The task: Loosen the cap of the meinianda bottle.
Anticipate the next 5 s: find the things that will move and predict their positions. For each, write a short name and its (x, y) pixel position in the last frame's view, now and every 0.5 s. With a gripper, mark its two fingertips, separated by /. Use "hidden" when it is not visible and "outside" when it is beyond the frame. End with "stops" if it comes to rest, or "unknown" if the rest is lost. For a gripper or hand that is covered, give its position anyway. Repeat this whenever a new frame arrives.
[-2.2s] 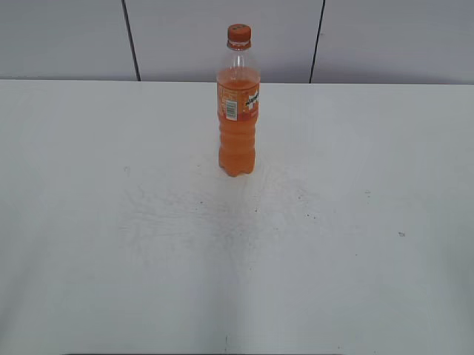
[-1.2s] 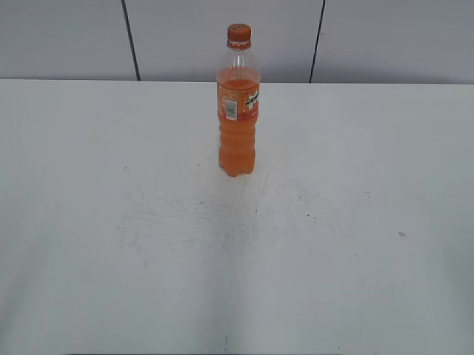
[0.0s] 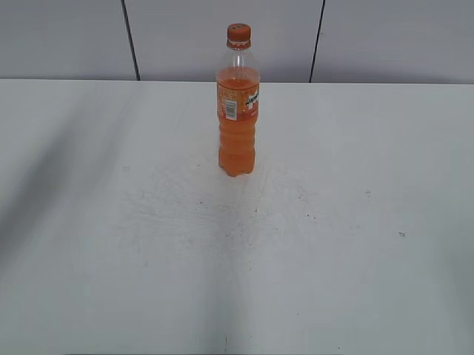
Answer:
orange soda bottle: (238, 106) (238, 106) (238, 106) (238, 106) (238, 106) (234, 107) (232, 108) (234, 108) (236, 103) (242, 94) (247, 101)
orange bottle cap: (239, 33) (239, 33) (239, 33) (239, 33) (239, 33) (231, 34) (229, 35) (232, 35) (238, 29) (248, 13) (251, 15)
robot's left gripper: outside (113, 28)/(140, 50) (166, 73)/(177, 98) (216, 94)/(223, 118) (258, 105)/(264, 127) (258, 106)/(262, 121) (251, 104)/(255, 119) (254, 104)/(259, 119) (255, 109)/(259, 124) (265, 90)/(268, 105) (262, 103)/(267, 120)

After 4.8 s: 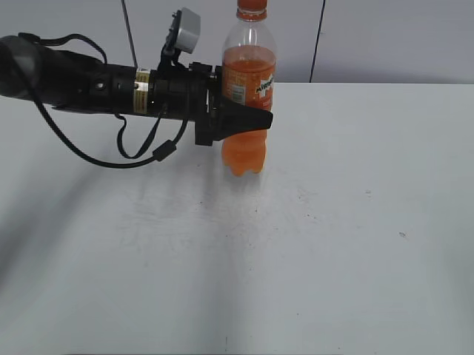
orange soda bottle: (248, 90) (246, 117) (245, 144) (244, 150) stops
orange bottle cap: (252, 2) (250, 34) (249, 66) (248, 75) stops
robot's left gripper: (270, 93)/(274, 108) (266, 128)/(272, 148) (263, 144)/(270, 162) (264, 148)/(270, 167) stops
robot's right gripper: outside outside outside outside outside outside (364, 27)/(409, 42) (240, 37)/(287, 49) (217, 74)/(263, 81) (222, 75)/(263, 81) (224, 80)/(260, 85)

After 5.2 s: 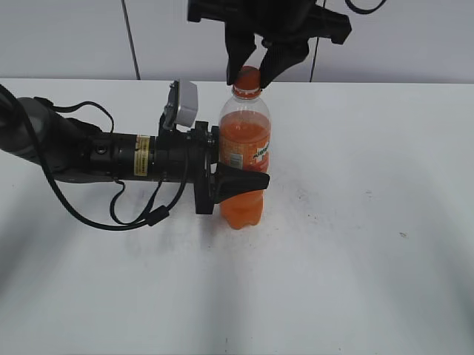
orange bottle cap: (247, 78) (243, 80) (244, 81) (243, 69) (289, 48) (372, 73) (410, 146) (440, 205) (436, 208) (432, 212) (428, 214)
robot's left gripper: (265, 151)/(270, 170) (265, 152)/(270, 171) (265, 152)/(270, 171) (265, 154)/(270, 174) (266, 155)/(270, 175) (266, 155)/(270, 176) (266, 156)/(271, 176) (266, 156)/(271, 176) (266, 156)/(271, 176) (266, 154)/(271, 182) (268, 130)/(274, 160)
robot's right gripper: (232, 81)/(256, 83) (228, 90)/(243, 79) (239, 92)/(243, 74) (242, 84)/(241, 65) (259, 40)/(269, 22) (400, 82)/(417, 78) (438, 178)/(456, 177) (426, 211)/(443, 211) (416, 216)/(451, 215) (424, 178)/(461, 179) (438, 134)/outside

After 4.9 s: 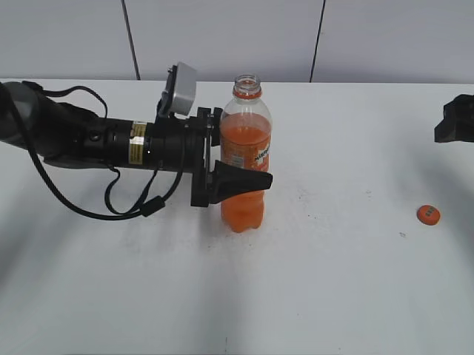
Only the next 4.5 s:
robot's left gripper: (267, 139)/(273, 169) (269, 79)/(277, 113) (266, 4)/(276, 40) outside (36, 44)/(83, 45) outside/(44, 139) outside outside outside outside
robot's right gripper: (437, 142)/outside (444, 119)/outside (450, 106)/outside (464, 91)/outside outside outside outside outside outside outside

